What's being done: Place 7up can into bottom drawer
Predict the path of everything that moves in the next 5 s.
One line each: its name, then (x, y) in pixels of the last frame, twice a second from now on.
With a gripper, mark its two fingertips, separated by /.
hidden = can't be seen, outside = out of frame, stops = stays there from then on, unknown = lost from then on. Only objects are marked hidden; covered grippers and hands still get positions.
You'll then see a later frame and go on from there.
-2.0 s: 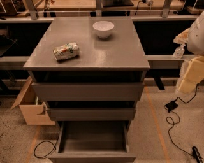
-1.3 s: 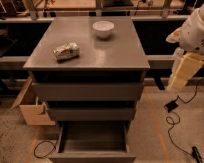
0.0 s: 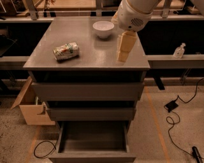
7up can: (66, 51) (66, 51) (66, 51) (66, 51) (66, 51) (66, 51) (66, 51) (66, 51) (66, 51) (67, 51) (69, 49)
robot gripper with yellow fingers: (120, 63)/(112, 21) (111, 62)/(104, 21) (102, 61)/(96, 22) (94, 59)/(86, 24) (85, 58)/(77, 25) (81, 59)/(74, 27) (77, 60)/(70, 29) (75, 61)/(68, 33) (73, 59)/(67, 38) (71, 58)/(67, 42) (73, 55)/(69, 41)

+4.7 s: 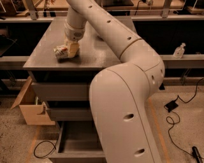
7up can: (67, 51) (71, 47) (76, 47) (86, 52) (92, 58) (95, 63) (95, 70) (95, 83) (96, 96) (96, 105) (97, 115)
robot gripper with yellow fingers: (71, 57)/(66, 44) (75, 54)/(71, 40) (80, 54)/(76, 39) (88, 60)/(85, 44) (94, 66)/(93, 50) (97, 71)/(97, 53) (97, 78)/(97, 60) (96, 91)/(96, 74) (97, 104)/(97, 87) (97, 113)/(98, 97) (98, 123)/(98, 108)

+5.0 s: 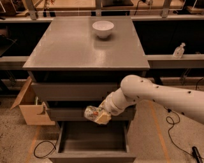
7up can: (97, 115) (93, 122) (89, 130) (89, 131) (90, 132) (90, 135) (91, 137) (90, 138) (90, 138) (90, 137) (89, 137)
robot gripper with yellow fingers: (98, 123)/(98, 108) (94, 130)/(94, 115) (90, 137)/(91, 123) (89, 138)/(91, 124) (90, 140)/(91, 126) (90, 142)/(92, 129) (91, 144)/(93, 131) (90, 144)/(92, 132) (89, 145)/(92, 133) (89, 143)/(91, 132) (88, 142)/(90, 131)

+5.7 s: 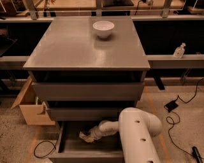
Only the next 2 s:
robot gripper with yellow fingers: (87, 141)/(89, 131) (87, 141)/(89, 131) (87, 141)/(89, 131) (86, 144)/(90, 129) (87, 149)/(94, 126)

